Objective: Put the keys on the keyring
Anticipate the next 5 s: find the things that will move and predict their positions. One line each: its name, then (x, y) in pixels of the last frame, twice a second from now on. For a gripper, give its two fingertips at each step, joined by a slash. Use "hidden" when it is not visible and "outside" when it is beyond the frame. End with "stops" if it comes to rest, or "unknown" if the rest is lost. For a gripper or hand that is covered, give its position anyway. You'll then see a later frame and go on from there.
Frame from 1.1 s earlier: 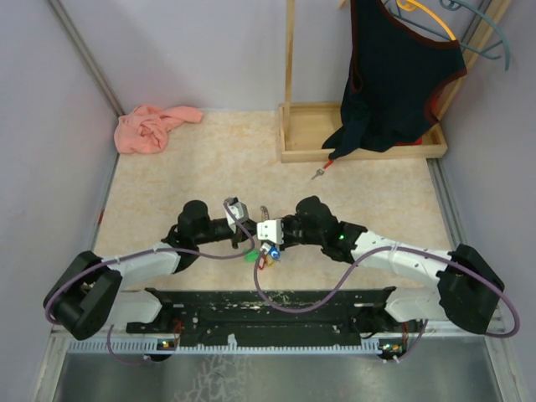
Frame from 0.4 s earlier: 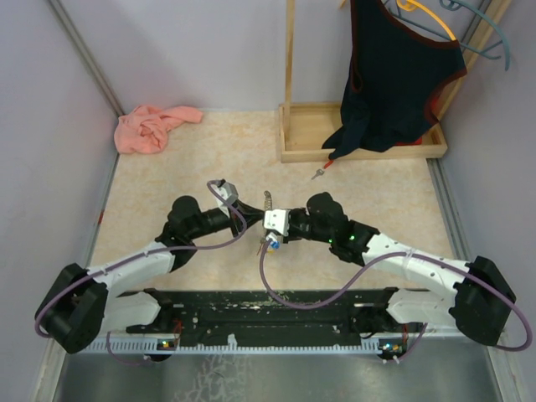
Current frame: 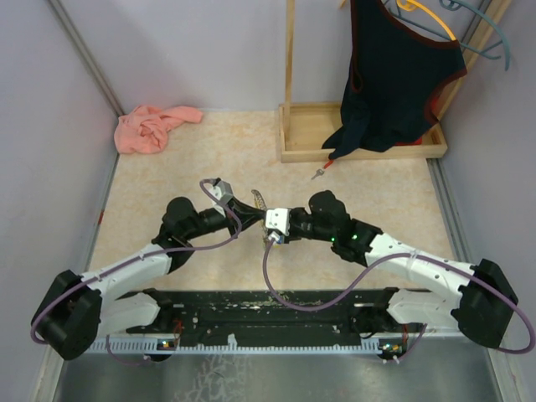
large keyring with colorful tagged keys: (265, 220) (268, 237) (267, 232) (271, 232) (273, 232) (272, 232) (271, 229) (267, 224) (270, 228) (272, 234) (272, 238)
robot's left gripper: (266, 212)/(266, 212) (256, 203)/(259, 211) (256, 215)/(260, 227) (264, 222)/(266, 232) (268, 225)/(269, 232) (269, 230)/(269, 230) (268, 224)/(268, 224) (266, 216)/(266, 216) (256, 211)/(260, 218) (255, 219)/(261, 230) (263, 226)/(266, 237)

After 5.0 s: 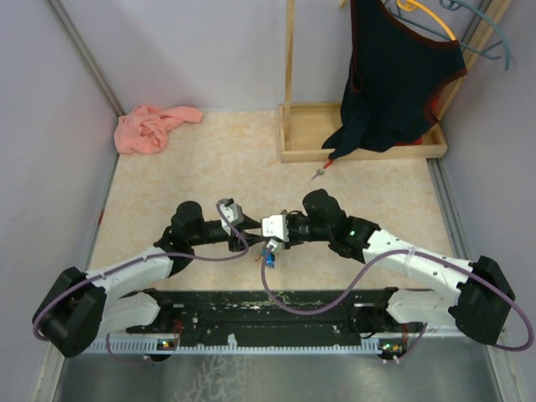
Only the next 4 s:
large keyring with colorful tagged keys: (272, 239) (272, 239) (269, 237) (267, 233) (261, 233) (251, 229) (244, 224) stops
robot's left gripper: (264, 226)/(266, 238) (267, 237)/(267, 238) (265, 231)/(265, 231) (262, 225)/(262, 225) (258, 221)/(258, 221) (250, 209)/(250, 209) (217, 196)/(238, 202) (180, 194)/(206, 198) (168, 197)/(195, 201)
robot's right gripper: (269, 229)/(269, 229) (270, 231)/(270, 231) (270, 229)/(270, 228) (267, 230)/(267, 229) (267, 230)/(268, 225) (293, 212)/(303, 202) (311, 212)/(335, 203) (338, 200)/(367, 197) (350, 200)/(379, 199)

